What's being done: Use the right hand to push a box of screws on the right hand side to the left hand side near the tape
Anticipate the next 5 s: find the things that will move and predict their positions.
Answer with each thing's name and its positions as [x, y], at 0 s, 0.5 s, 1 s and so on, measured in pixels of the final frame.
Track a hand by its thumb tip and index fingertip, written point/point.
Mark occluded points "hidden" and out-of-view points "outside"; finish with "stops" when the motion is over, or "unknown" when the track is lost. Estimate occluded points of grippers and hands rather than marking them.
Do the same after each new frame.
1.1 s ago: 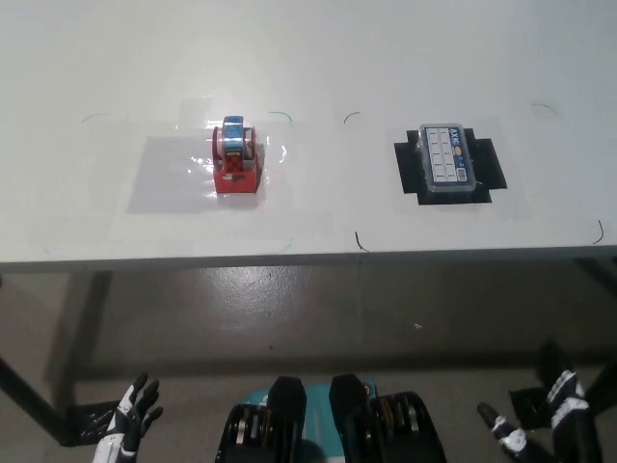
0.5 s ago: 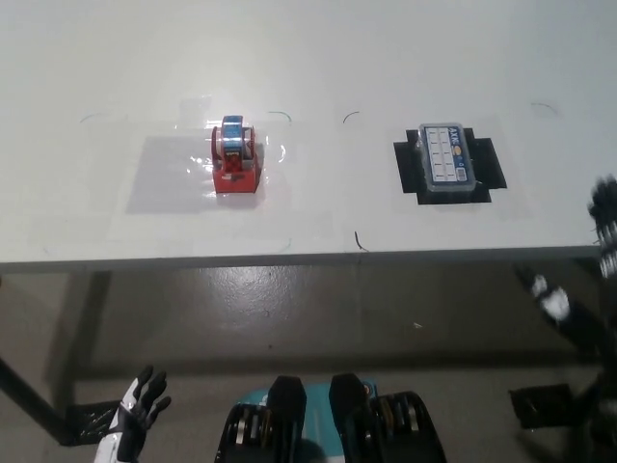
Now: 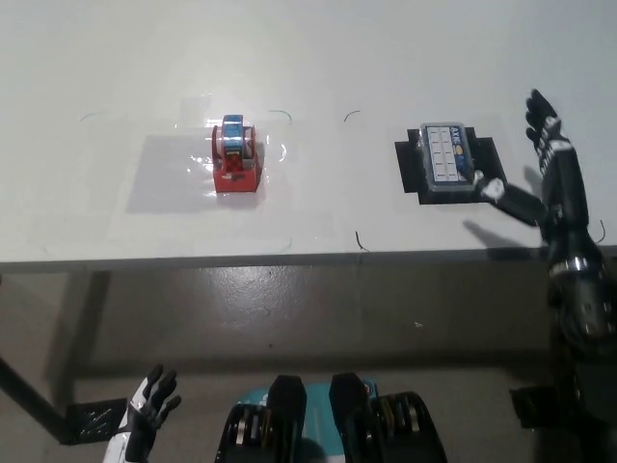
clear plastic box of screws: [446, 157] [449, 156] [447, 155] [437, 156] [401, 162] [377, 166] [326, 178] [289, 187] [282, 188] [271, 190] [272, 190]
red tape dispenser: [235, 156] [235, 156] [232, 156] [227, 156] [223, 157] [223, 157] [227, 156] [232, 155] [227, 156] stops
left robot hand: [179, 398]/[160, 367] [183, 400]/[164, 368] [186, 402]/[167, 370] [187, 404]/[168, 372] [187, 401]/[169, 369] [188, 400]/[170, 367] [191, 398]/[171, 366] [190, 395]/[169, 363] [186, 391]/[164, 359] [183, 387]/[163, 355] [183, 383]/[163, 352]
right robot hand: [461, 170]/[535, 91] [454, 137]/[516, 81] [445, 136]/[504, 94] [427, 142]/[486, 109] [375, 151]/[434, 120] [352, 153]/[412, 123] [309, 156]/[363, 133] [281, 155]/[329, 141] [293, 143]/[333, 146] [304, 141]/[333, 155] [325, 148]/[356, 152]

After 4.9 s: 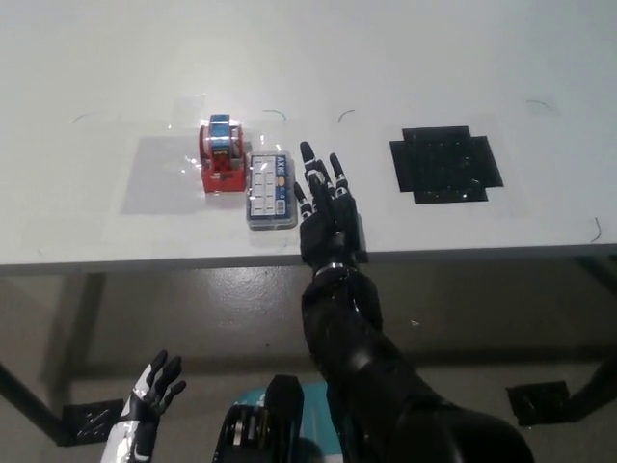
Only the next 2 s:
left robot hand: [184, 383]/[164, 352] [180, 385]/[161, 353] [180, 377]/[161, 344] [156, 324]/[135, 292] [153, 327]/[132, 294]
right robot hand: [304, 144]/[333, 154] [410, 166]/[451, 143] [539, 212]/[601, 170] [469, 416]/[521, 326] [458, 433]/[510, 345]

